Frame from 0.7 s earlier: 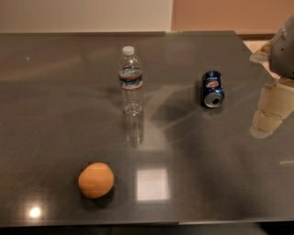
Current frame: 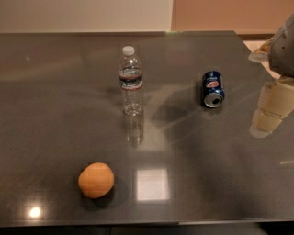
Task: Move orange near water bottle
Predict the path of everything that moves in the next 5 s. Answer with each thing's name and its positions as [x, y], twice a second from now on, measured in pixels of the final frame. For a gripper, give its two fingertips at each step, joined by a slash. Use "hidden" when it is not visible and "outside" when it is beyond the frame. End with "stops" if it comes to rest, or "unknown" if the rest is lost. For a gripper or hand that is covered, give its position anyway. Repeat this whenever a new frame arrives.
orange: [96, 180] [96, 180] [96, 180] [96, 180] [96, 180] [96, 180] [96, 180] [96, 180] [96, 180] [99, 176] [109, 160]
robot gripper: [250, 57]/[258, 135] [229, 70]/[244, 148] [204, 86]/[222, 166] [176, 103]/[196, 187] [152, 115]/[171, 201] [130, 125]/[147, 213] [107, 135]/[123, 225] [96, 141]/[110, 224] [87, 151]/[99, 219] [90, 161]/[95, 196] [99, 147]/[104, 180]

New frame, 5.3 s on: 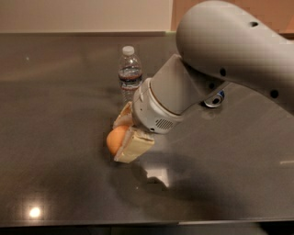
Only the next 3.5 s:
orange: [123, 141] [142, 123] [157, 114] [158, 109] [158, 106] stops
robot gripper: [114, 128]/[118, 160] [134, 112]/[137, 140] [149, 105]/[152, 129] [152, 101]/[153, 123] [152, 100]/[153, 120] [150, 100]/[152, 119] [149, 100]/[151, 118] [158, 85]/[151, 126]

